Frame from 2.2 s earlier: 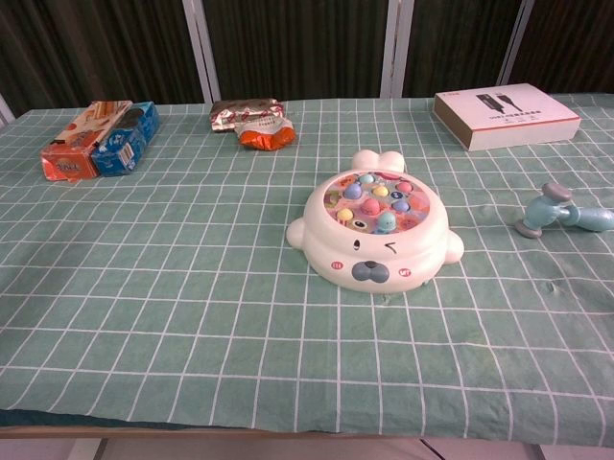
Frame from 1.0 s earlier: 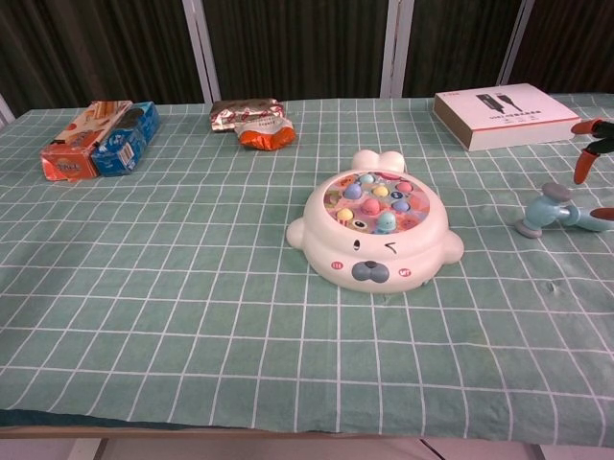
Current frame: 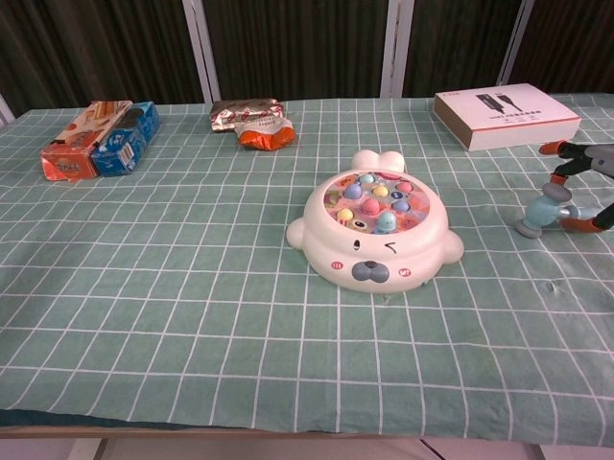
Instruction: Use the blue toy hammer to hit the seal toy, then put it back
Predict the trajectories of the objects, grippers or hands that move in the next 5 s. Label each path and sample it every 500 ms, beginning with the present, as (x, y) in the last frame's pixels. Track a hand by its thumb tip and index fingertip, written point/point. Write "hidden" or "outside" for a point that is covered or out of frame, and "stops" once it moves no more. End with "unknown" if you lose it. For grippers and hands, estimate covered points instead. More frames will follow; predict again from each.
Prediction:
blue toy hammer: (563, 213) (563, 213) (563, 212) (564, 211) (565, 210) (566, 210) (567, 212) (565, 212) (560, 177) (487, 106) (438, 118)
right robot hand: (560, 223)/(553, 194) (555, 220)/(548, 196) (554, 219)/(549, 196) (554, 218)/(550, 195) (555, 217)/(553, 197) (556, 217)/(557, 199) (557, 219)/(564, 205) (555, 218)/(566, 207) (549, 184)/(559, 172) (476, 114)/(486, 101) (425, 129)/(433, 112)

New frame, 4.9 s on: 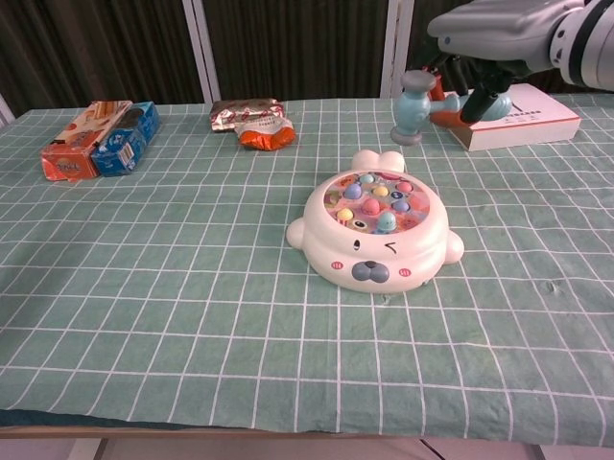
blue toy hammer: (443, 106) (416, 166) (421, 176) (418, 185) (413, 173) (402, 170) (401, 166) (393, 152) (387, 152) (389, 159) (420, 141)
right robot hand: (430, 117)/(438, 101) (406, 175)/(413, 157) (410, 186)/(416, 168) (406, 193)/(413, 176) (399, 183)/(407, 165) (390, 179)/(398, 162) (389, 177)/(397, 160) (379, 162)/(389, 146) (373, 161)/(383, 144) (376, 169)/(385, 152) (406, 151)/(415, 134)

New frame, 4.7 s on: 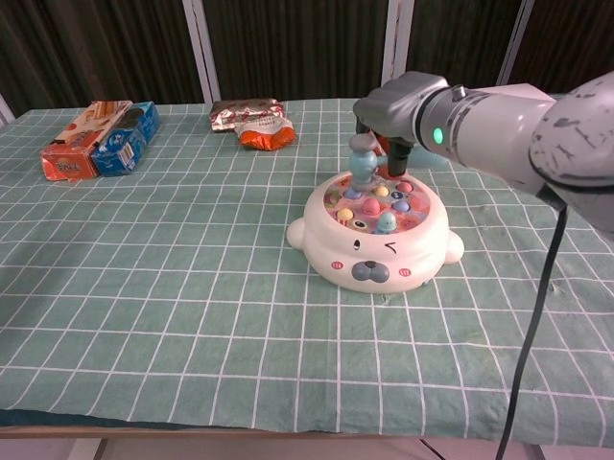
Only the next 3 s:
blue toy hammer: (391, 159) (439, 128) (571, 185) (586, 220) (587, 228) stops
right robot hand: (378, 170)/(387, 151) (424, 139)/(435, 122) (561, 195)/(559, 175) (576, 227)/(577, 210) (577, 237)/(579, 219) (585, 241)/(570, 217) (599, 243)/(572, 213)

